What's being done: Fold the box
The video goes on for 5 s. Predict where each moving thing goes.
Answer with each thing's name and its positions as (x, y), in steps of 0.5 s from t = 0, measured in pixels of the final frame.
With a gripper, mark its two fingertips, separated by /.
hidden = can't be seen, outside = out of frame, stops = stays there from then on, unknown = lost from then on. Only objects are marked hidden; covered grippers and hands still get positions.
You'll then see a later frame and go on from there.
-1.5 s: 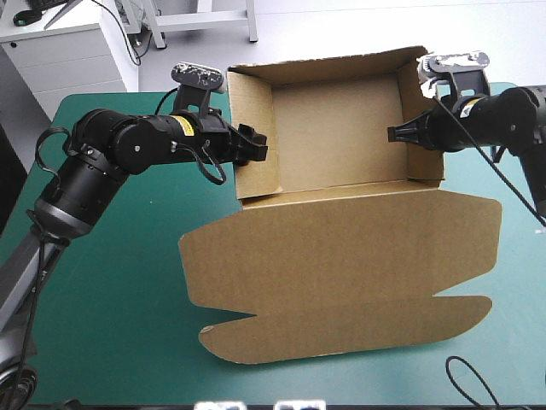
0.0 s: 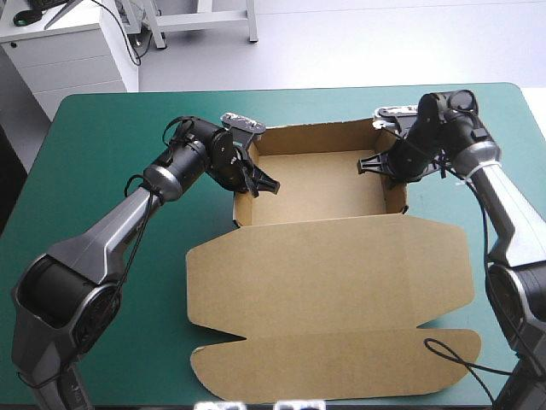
brown cardboard box: (329, 267) (305, 276) (309, 279) (311, 279) (311, 279) (311, 279) (311, 279) (319, 276) (366, 256) (414, 235) (454, 220)
left gripper: (243, 183)/(249, 184) (226, 189)/(231, 191) (220, 193)/(234, 197) (196, 188)/(224, 196) (155, 166)/(189, 176) (112, 223)/(150, 236) (91, 294)/(131, 310) (90, 322)/(130, 338) (90, 320)/(130, 336) stops
right gripper: (388, 182)/(395, 181) (365, 195)/(372, 194) (357, 198)/(377, 196) (346, 195)/(388, 191) (353, 183)/(395, 178) (357, 179)/(400, 173) (358, 188)/(391, 182) (368, 197)/(384, 195) (426, 185)/(440, 184) (485, 172)/(496, 173) (532, 161)/(543, 165)

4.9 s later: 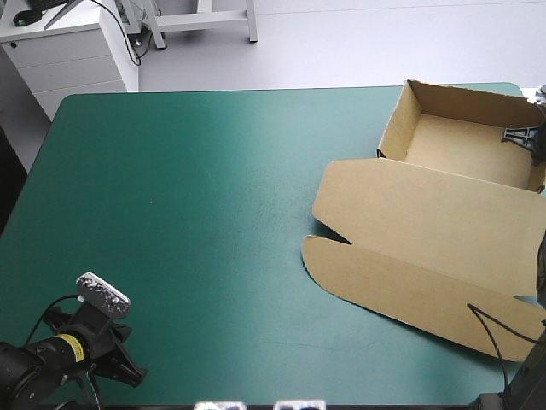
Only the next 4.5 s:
left gripper: (90, 316)/(129, 331) (89, 318)/(128, 333) (89, 317)/(128, 332) (91, 313)/(131, 329) (96, 306)/(136, 321) (99, 300)/(139, 315) (102, 301)/(142, 316) (108, 304)/(148, 320) (119, 310)/(159, 324) (119, 309)/(159, 324)
right gripper: (534, 162)/(542, 164) (524, 157)/(544, 166) (516, 146)/(544, 156) (484, 138)/(520, 143) (407, 150)/(453, 141) (425, 265)/(472, 261) (435, 310)/(482, 310) (433, 320)/(480, 320) stops

